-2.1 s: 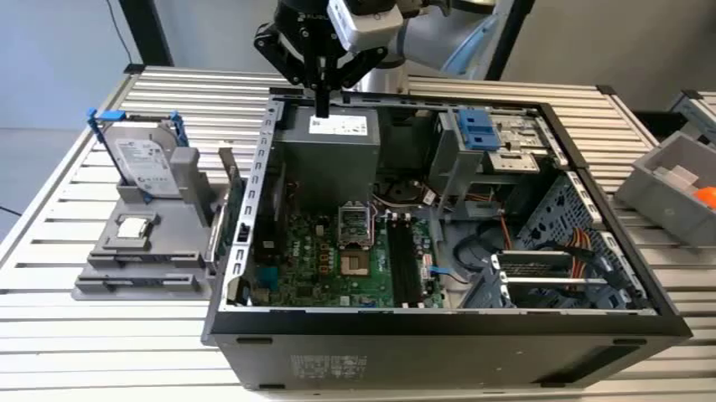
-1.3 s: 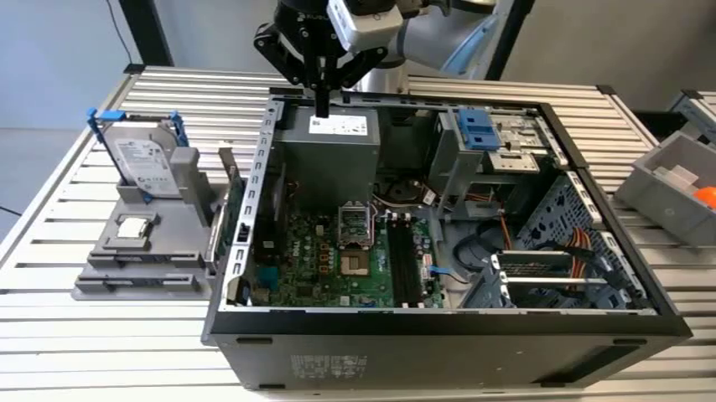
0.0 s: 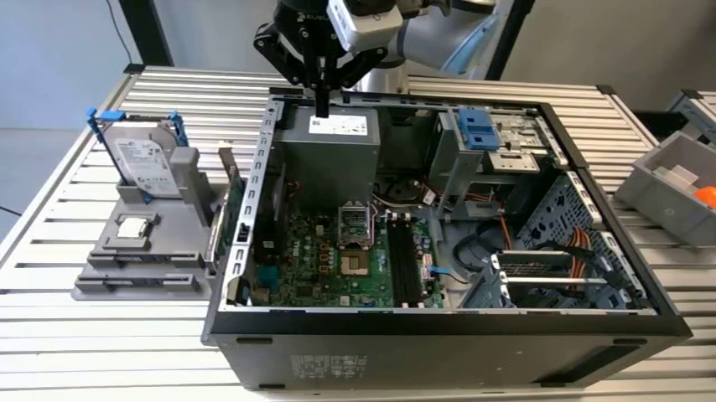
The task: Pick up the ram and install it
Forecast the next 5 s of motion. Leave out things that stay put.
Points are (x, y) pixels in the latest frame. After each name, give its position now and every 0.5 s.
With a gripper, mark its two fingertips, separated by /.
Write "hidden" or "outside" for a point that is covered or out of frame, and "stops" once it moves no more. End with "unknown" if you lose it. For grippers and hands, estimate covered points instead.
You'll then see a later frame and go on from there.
gripper: (319, 117)/(326, 117) (317, 117)/(324, 117) (315, 117)/(322, 117) (313, 117)/(320, 117) (310, 117)/(317, 117) (307, 117)/(313, 117) (303, 116)/(310, 116) (299, 116)/(305, 116) (293, 116)/(300, 116) (288, 116)/(294, 116) (283, 116)/(290, 116)

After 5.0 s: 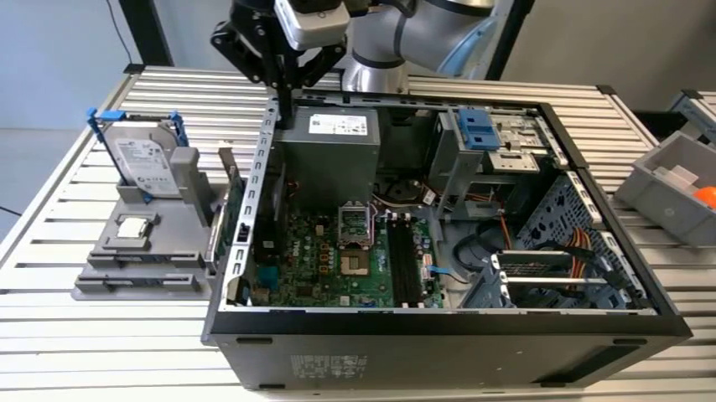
gripper: (283, 116)/(290, 116) (280, 116)/(287, 116) (276, 116)/(283, 116) (272, 116)/(279, 116) (267, 116)/(274, 116) (262, 115)/(269, 115) (258, 115)/(265, 115) (253, 115)/(260, 115) (248, 115)/(254, 115) (243, 115)/(249, 115) (237, 114)/(244, 114)

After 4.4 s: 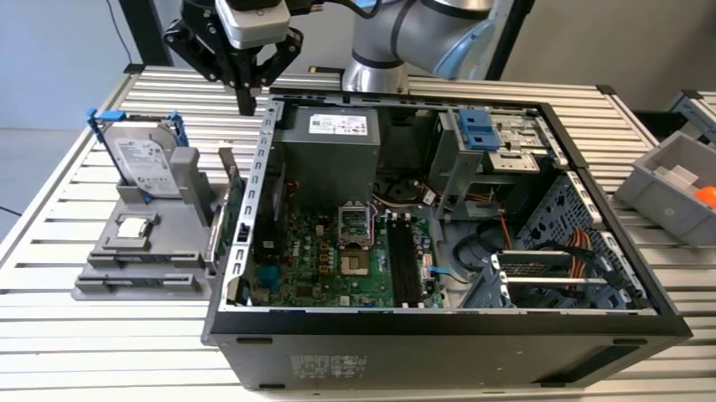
gripper: (244, 115)/(251, 115) (238, 114)/(245, 114) (233, 114)/(239, 114) (228, 114)/(234, 114) (223, 114)/(230, 114) (218, 114)/(225, 114) (213, 114)/(219, 114) (207, 114)/(214, 114) (201, 114)/(208, 114) (196, 114)/(202, 114) (190, 114)/(197, 114)

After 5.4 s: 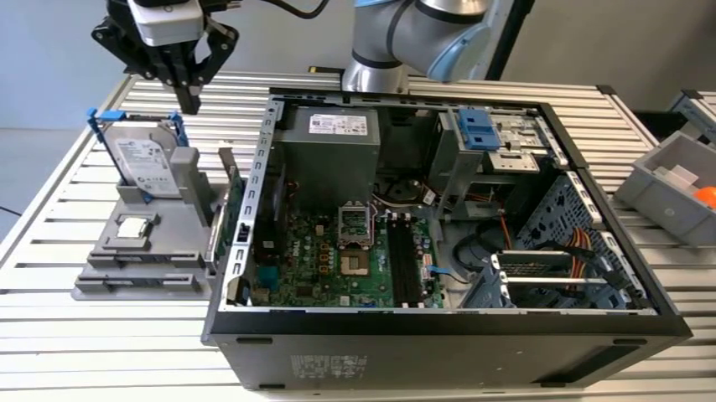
gripper: (186, 114)/(192, 114) (180, 113)/(187, 113) (174, 113)/(181, 113) (169, 113)/(176, 113) (164, 113)/(171, 113) (158, 113)/(165, 113) (152, 113)/(159, 113) (146, 113)/(152, 113) (138, 113)/(145, 113) (131, 113)/(138, 113) (127, 113)/(133, 113)

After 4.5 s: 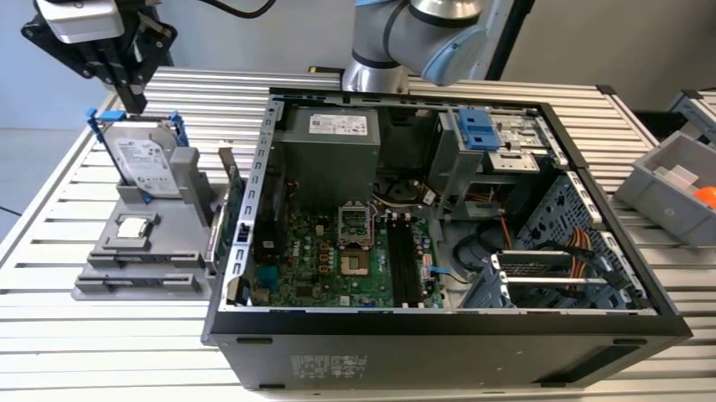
gripper: (131, 113)/(138, 113) (127, 113)/(133, 113) (122, 112)/(129, 112) (118, 112)/(125, 112) (114, 112)/(120, 112) (112, 112)/(118, 112) (110, 116)/(117, 116) (107, 121)/(114, 121) (105, 126)/(111, 126) (101, 130)/(108, 130) (98, 135)/(104, 135)

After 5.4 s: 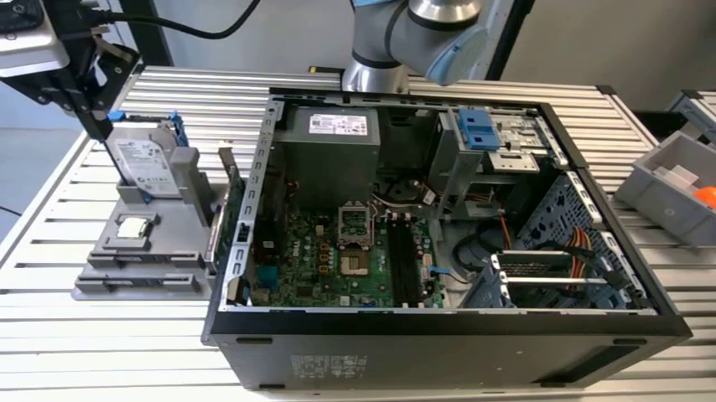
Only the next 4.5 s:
gripper: (95, 138)/(102, 138) (92, 143)/(99, 143) (89, 147)/(96, 147) (87, 152)/(93, 152) (84, 156)/(90, 156) (81, 161)/(87, 161) (78, 166)/(84, 166) (76, 170)/(82, 170) stops

